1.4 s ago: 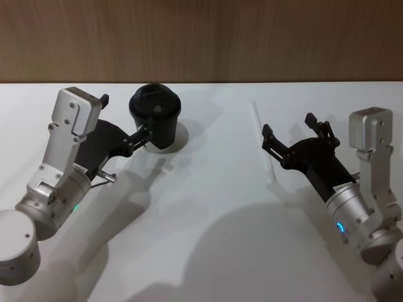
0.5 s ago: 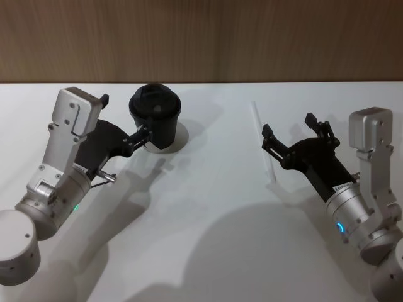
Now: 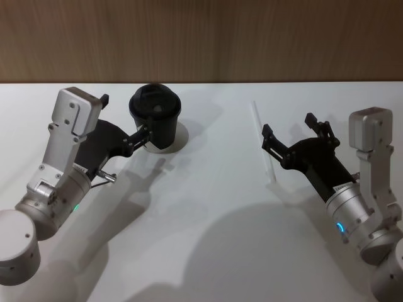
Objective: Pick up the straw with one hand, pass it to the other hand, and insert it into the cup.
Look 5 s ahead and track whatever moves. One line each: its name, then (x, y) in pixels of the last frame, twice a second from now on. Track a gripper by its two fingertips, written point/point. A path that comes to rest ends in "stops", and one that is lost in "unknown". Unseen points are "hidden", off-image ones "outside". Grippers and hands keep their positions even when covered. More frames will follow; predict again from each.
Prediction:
white straw: (263, 141) (263, 141) (263, 141) (263, 141) (263, 141) (263, 141) (263, 141) (263, 141) (260, 139) (255, 137) (252, 118)
robot's right gripper: (267, 127)/(309, 116) (266, 129)/(308, 117) (260, 138)/(300, 124) (259, 144)/(296, 130) (261, 147)/(296, 133) (259, 150)/(293, 135) (258, 153)/(292, 138) (255, 154)/(288, 140) (258, 153)/(277, 144) (265, 152)/(270, 150) (268, 152)/(270, 152)

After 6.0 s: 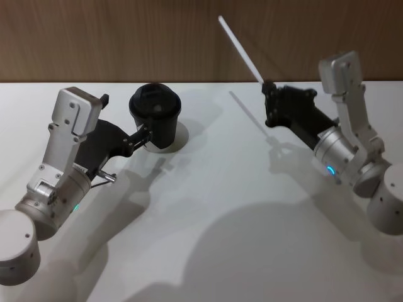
white straw: (246, 58) (233, 40) (219, 21) (206, 3) (205, 4) (198, 7) (193, 8) (191, 8) stops
robot's left gripper: (107, 97)/(149, 118) (107, 97)/(149, 118) (107, 97)/(149, 118) (107, 97)/(149, 118) (107, 97)/(149, 118) (107, 97)/(149, 118) (106, 92)/(148, 114) (105, 72)/(147, 91) (102, 50)/(137, 65) (103, 28)/(126, 33) (125, 14)/(133, 10)
robot's right gripper: (266, 85)/(267, 84) (249, 38)/(250, 38) (226, 27)/(228, 26) (226, 29)/(227, 28) (229, 32)/(230, 31) (221, 37)/(222, 36) (216, 38)/(217, 37) stops

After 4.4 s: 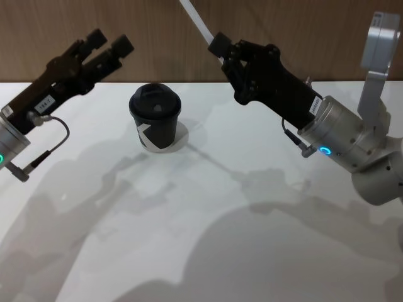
white straw: (189, 8) (189, 8) (189, 8) (189, 8) (189, 8) (189, 8) (189, 8) (186, 7) (183, 6) (178, 7) (173, 16)
robot's left gripper: (102, 32)/(127, 40) (120, 16)/(130, 14) (144, 4)/outside outside outside outside outside outside outside outside outside
robot's right gripper: (214, 39)/(215, 38) (214, 39)/(215, 38) (214, 39)/(215, 38) (214, 39)/(215, 38) (214, 39)/(215, 38) (214, 39)/(215, 38) (214, 39)/(215, 38) (214, 39)/(215, 38) (207, 41)/(215, 31) (199, 48)/(220, 23) (197, 54)/(225, 20)

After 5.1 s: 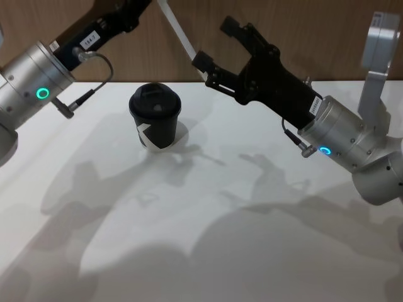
white straw: (171, 18) (157, 18) (142, 18) (143, 26) (150, 32) (154, 38) (158, 44) (157, 50) (155, 78) (154, 92) (155, 94)
robot's left gripper: outside outside (146, 1)/(148, 2) (148, 11)/(150, 13) (156, 19)/(157, 20) (159, 25)/(161, 26) (164, 31)/(165, 32) (162, 36)/(163, 38) (156, 46)/(164, 52) (141, 46)/(166, 60) (120, 49)/(155, 66)

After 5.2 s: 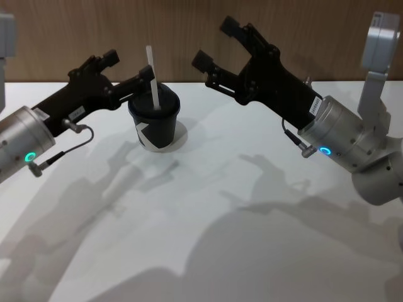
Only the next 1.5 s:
robot's left gripper: (116, 53)/(150, 70) (112, 68)/(144, 85) (111, 78)/(141, 95) (110, 80)/(140, 97)
robot's right gripper: (196, 54)/(225, 20) (193, 83)/(221, 48) (193, 106)/(222, 71) (194, 112)/(222, 77)

